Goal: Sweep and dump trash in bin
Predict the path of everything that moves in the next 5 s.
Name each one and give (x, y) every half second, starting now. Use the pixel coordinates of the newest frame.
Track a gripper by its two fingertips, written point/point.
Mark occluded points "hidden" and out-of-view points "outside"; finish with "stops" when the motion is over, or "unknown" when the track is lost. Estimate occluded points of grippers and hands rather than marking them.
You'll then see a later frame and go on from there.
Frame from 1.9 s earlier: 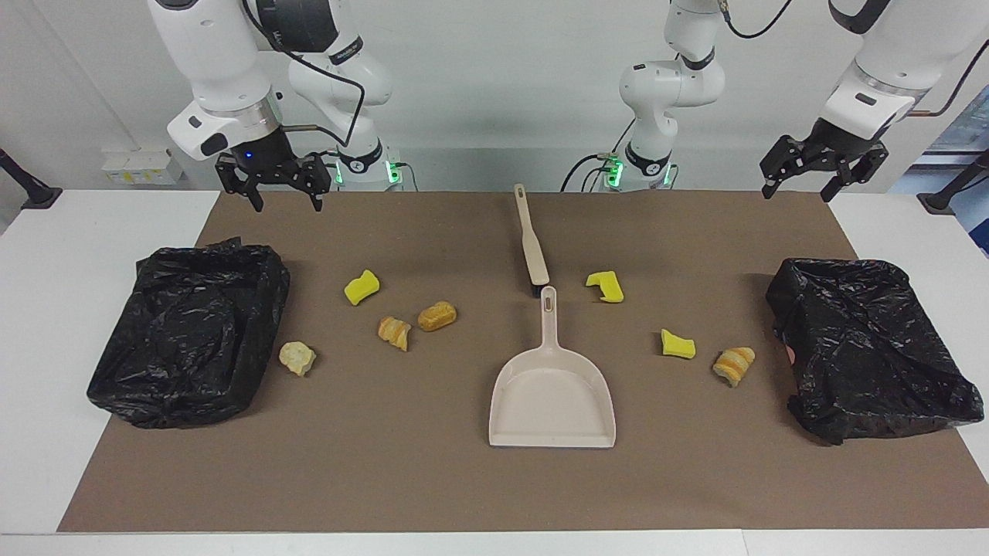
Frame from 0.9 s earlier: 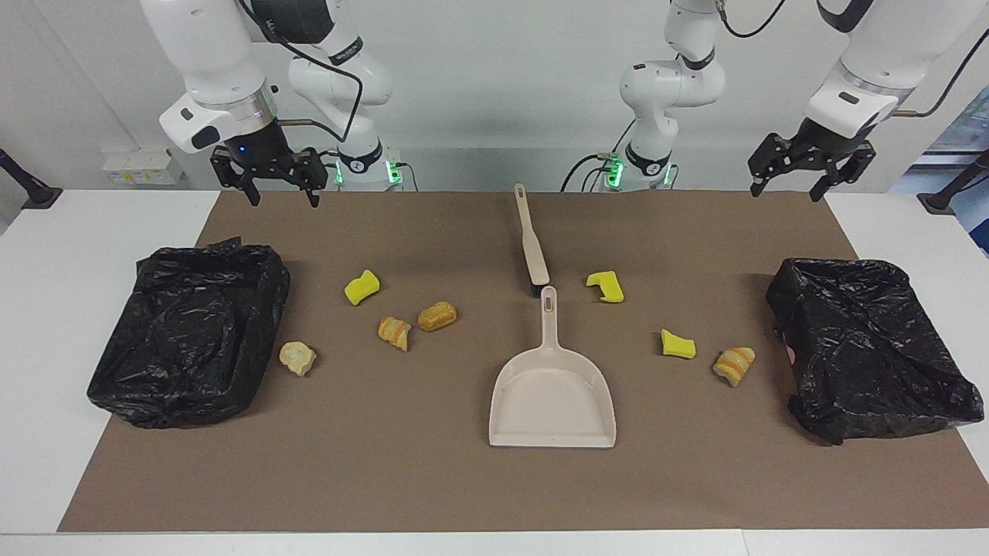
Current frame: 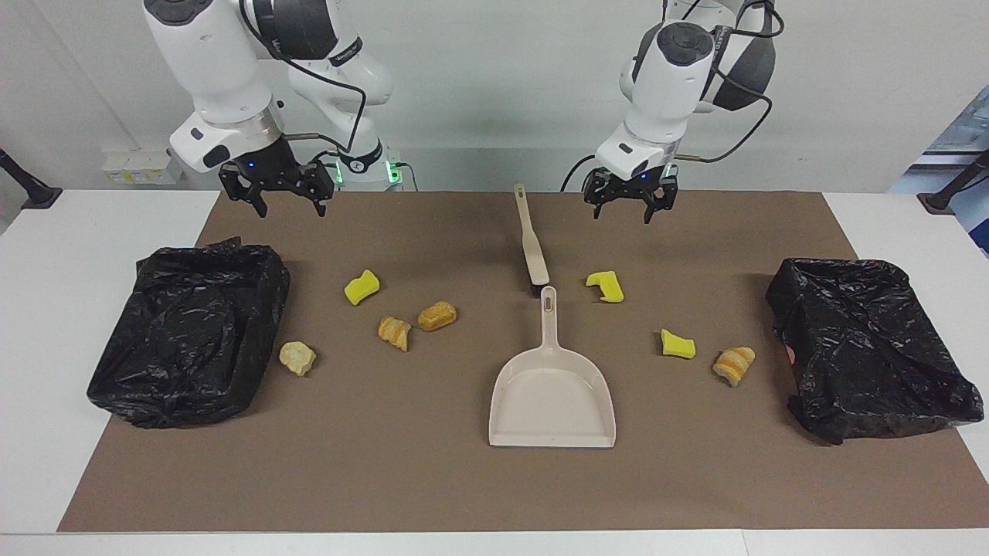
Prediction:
beige dustpan: (552, 388) (552, 388) (552, 388) (552, 388) (552, 388) (552, 388) (552, 388) (542, 392) (554, 391) (539, 367) (526, 336)
beige hand brush: (532, 244) (532, 244) (532, 244) (532, 244) hidden (586, 266) (654, 286) (737, 317) (763, 333) (730, 331) (667, 310)
yellow sponge piece: (677, 344) (677, 344) (677, 344) (677, 344) (677, 344) (677, 344) (677, 344) (677, 344) (677, 344) (673, 342) (637, 315)
large croissant piece: (734, 365) (734, 365) (734, 365) (734, 365) (734, 365) (734, 365) (734, 365) (734, 365) (734, 365) (710, 362) (650, 340)
robot's left gripper: (598, 216)/(645, 220) (541, 220)/(582, 223) (512, 221)/(549, 224) (511, 218)/(543, 220) (523, 221)/(534, 222) (567, 226)/(578, 227) (649, 250)/(661, 250) (732, 277)/(746, 277) (753, 295)/(767, 295) (726, 293)/(738, 294) (664, 270)/(676, 272)
robot's right gripper: (266, 214)/(320, 213) (322, 258)/(373, 251) (391, 300)/(441, 294) (465, 321)/(512, 320) (504, 325)/(546, 327) (522, 317)/(559, 319) (530, 320)/(558, 323) (534, 325)/(549, 326) (534, 322)/(550, 320) (492, 307)/(507, 301) (465, 295)/(476, 284)

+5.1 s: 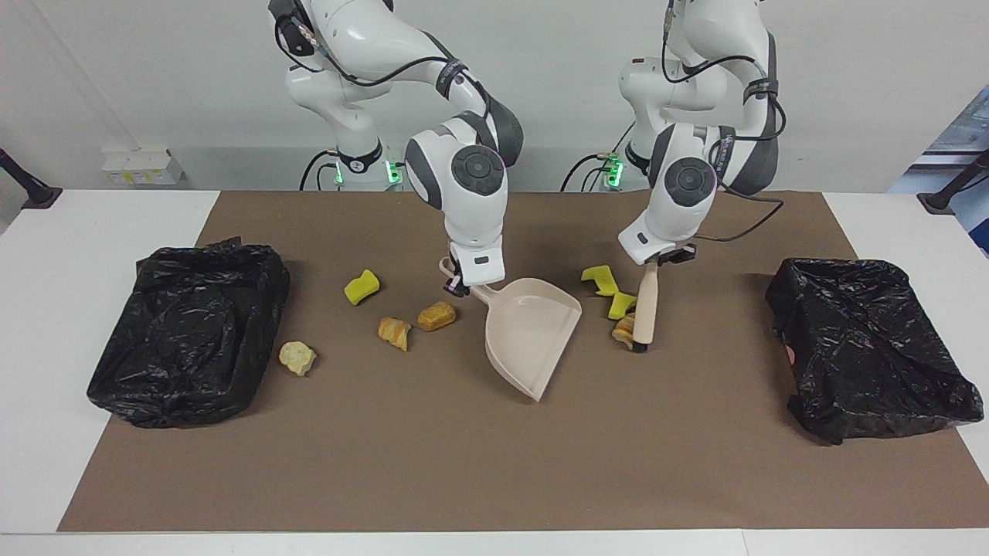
beige dustpan: (524, 327) (516, 309) stops
beige hand brush: (646, 301) (642, 283) (645, 269) (618, 262) (583, 270) (556, 275) (573, 282) (617, 299) (621, 315) (612, 317) (571, 290)
notched yellow sponge: (600, 280) (589, 269) (588, 269) (585, 270) (559, 283) (529, 293) (519, 295) stops
yellow sponge piece: (623, 304) (601, 297) (601, 297) (601, 297) (578, 305) (555, 310) (561, 316) (588, 322) (601, 311) (594, 309) (548, 292)
large croissant piece: (629, 330) (606, 320) (607, 320) (607, 320) (595, 330) (586, 334) (586, 332) (586, 332) (585, 332) (583, 332) (547, 322)
robot's left gripper: (648, 262)/(659, 264) (636, 239)/(648, 240) (638, 233)/(649, 230) (601, 233)/(610, 230) (559, 244)/(568, 241) (535, 243)/(545, 243) (563, 243)/(574, 243) (606, 262)/(617, 264) (620, 281)/(631, 283) (608, 275)/(618, 278) (558, 246)/(569, 249)
robot's right gripper: (464, 293)/(473, 282) (452, 290)/(454, 277) stops

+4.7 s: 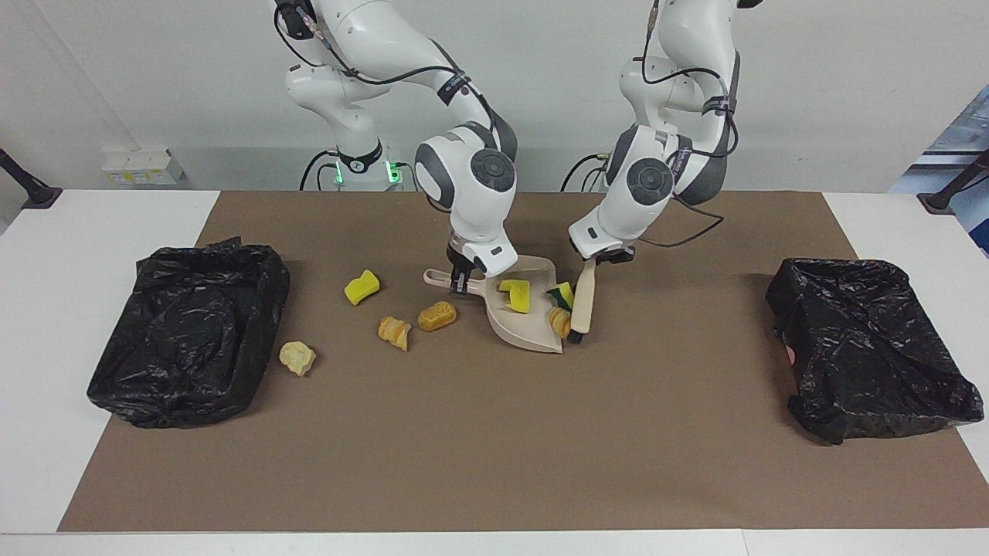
beige dustpan: (516, 303) (515, 304) (513, 306) (493, 307) (435, 300) (354, 289) (238, 285) (149, 284) (113, 290) (112, 286) (145, 272)
beige hand brush: (583, 295) (559, 285) (552, 276) (559, 260) (552, 237) (531, 218) (524, 216) (519, 214) (523, 217) stops
notched yellow sponge: (516, 293) (507, 291) (501, 291) (481, 290) (423, 283) (344, 273) (231, 269) (156, 266) (157, 290) (175, 309) (182, 310)
yellow sponge piece: (562, 295) (533, 290) (518, 288) (497, 288) (441, 280) (361, 269) (250, 265) (181, 265) (173, 282) (189, 297) (213, 301)
large croissant piece: (561, 323) (533, 321) (517, 320) (496, 320) (440, 316) (363, 306) (246, 301) (164, 302) (149, 338) (146, 364) (138, 363)
robot's left gripper: (584, 259)/(595, 263) (540, 244)/(551, 246) (528, 249)/(538, 247) (538, 218)/(549, 216) (532, 201)/(542, 200) (516, 186)/(526, 185) (509, 184)/(518, 183) (503, 195)/(513, 194) (508, 188)/(517, 186) stops
robot's right gripper: (454, 294)/(456, 282) (453, 295)/(455, 282) (452, 296)/(454, 283) (436, 299)/(438, 286) (374, 293)/(376, 278) (275, 294)/(276, 278) (157, 288)/(159, 273) (43, 261)/(52, 246) (4, 258)/(17, 242) outside/(11, 225) (48, 222)/(62, 207)

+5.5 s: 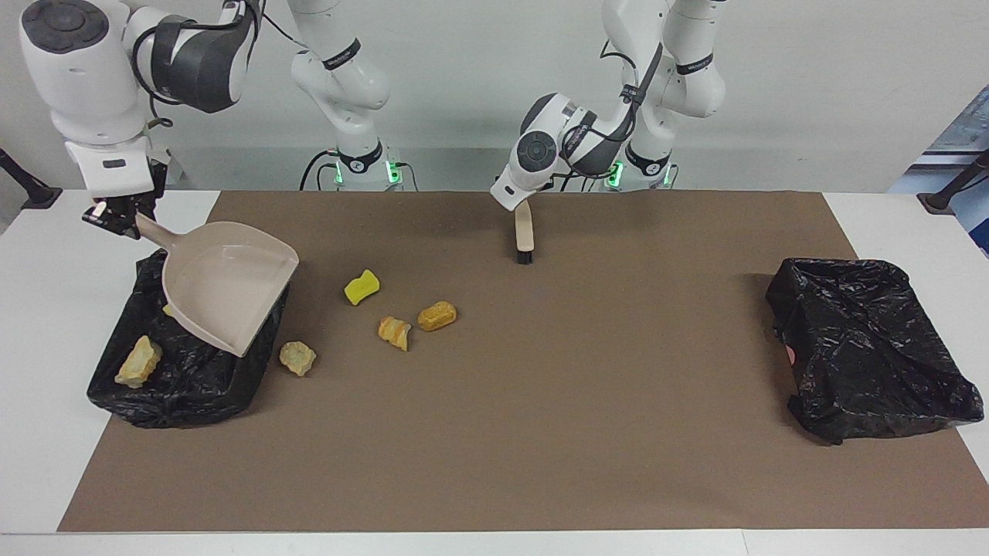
beige dustpan: (223, 281) (262, 305) (308, 326) (372, 352) (448, 366) (511, 362) (535, 361) stops
robot's left gripper: (514, 191)/(525, 191) (515, 196)/(532, 196) (544, 228)/(585, 229) (620, 245)/(669, 246) (691, 229)/(745, 227) (725, 209)/(780, 211) (732, 208)/(788, 212) (737, 206)/(793, 209) (734, 187)/(790, 192) (746, 187)/(802, 194) (749, 189)/(805, 196)
robot's right gripper: (135, 236)/(149, 223) (195, 239)/(213, 229) (260, 248)/(279, 241) (338, 273)/(355, 269) (427, 293)/(444, 290) (495, 289)/(511, 287) (519, 297)/(534, 295) (503, 294)/(544, 291) (494, 280)/(538, 278) (511, 245)/(552, 246) (506, 217)/(545, 220)

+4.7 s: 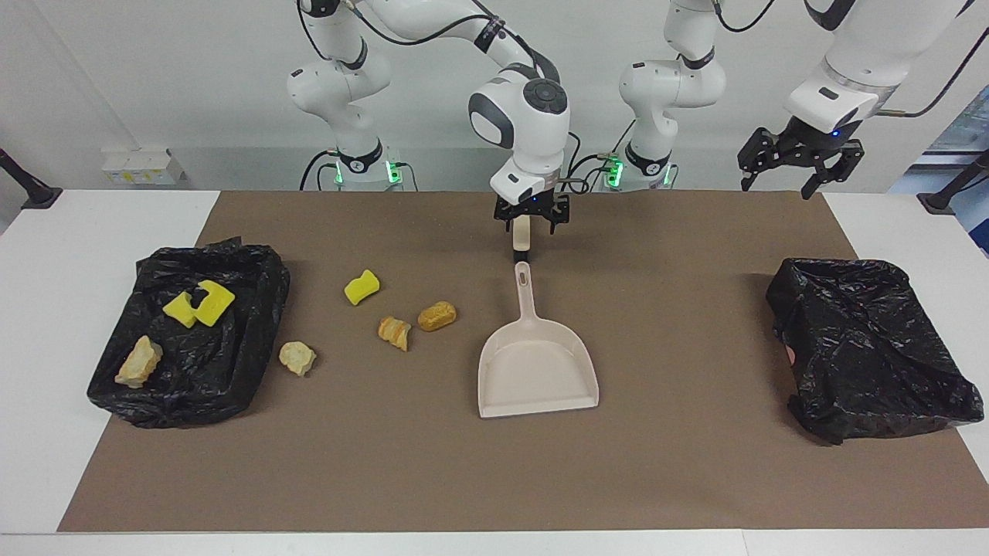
beige dustpan: (536, 361) (536, 361) (536, 361) (536, 361) (536, 361) (536, 361) (536, 361) (536, 361) (529, 361) (535, 361) (538, 342)
beige hand brush: (521, 216) (521, 216) (521, 216) (521, 216) (521, 216) (512, 218) (489, 224) (447, 247) (376, 289) (303, 324) (327, 328)
robot's left gripper: (748, 187)/(804, 194) (748, 191)/(805, 198) (710, 222)/(767, 232) (646, 258)/(701, 267) (568, 288)/(618, 291) (524, 297)/(568, 299) (517, 301)/(560, 303) (514, 305)/(549, 307) (520, 305)/(539, 307) (531, 303)/(545, 305) (558, 278)/(572, 284)
robot's right gripper: (509, 230)/(549, 232) (505, 210)/(544, 213) (507, 201)/(544, 205) (506, 191)/(541, 195) (513, 191)/(530, 193) (515, 193)/(525, 195) (488, 193)/(498, 194) (447, 212)/(458, 213) (383, 247)/(395, 249) (304, 280)/(317, 283) (293, 292)/(305, 294)

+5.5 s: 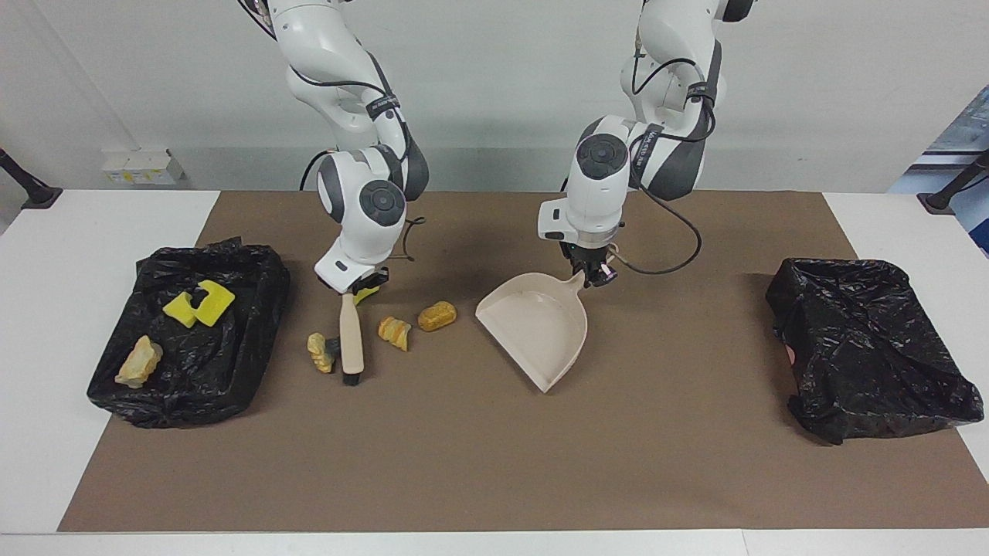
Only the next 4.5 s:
beige dustpan: (541, 323) (525, 309) (520, 306) (518, 306) (519, 304) (520, 303) stops
beige hand brush: (351, 332) (382, 320) (309, 333) (297, 339) (356, 333) (429, 312) (479, 293) (463, 279) (393, 278) (343, 277)
pale bread chunk: (320, 352) (297, 360) (300, 357) (311, 359) (363, 350) (440, 329) (500, 311) (516, 308) stops
small croissant piece: (394, 332) (408, 332) (408, 332) (408, 332) (417, 328) (464, 305) (505, 291) stops
golden bread roll: (437, 315) (439, 315) (439, 315) (439, 315) (447, 312) (488, 295) (527, 283) stops
robot's right gripper: (342, 292)/(353, 292) (370, 277)/(382, 277) (288, 286)/(301, 287) (287, 298)/(299, 298) (341, 294)/(353, 293) (417, 278)/(428, 276) (472, 260)/(482, 255) (444, 235)/(454, 231) (384, 233)/(396, 232) (337, 241)/(348, 242)

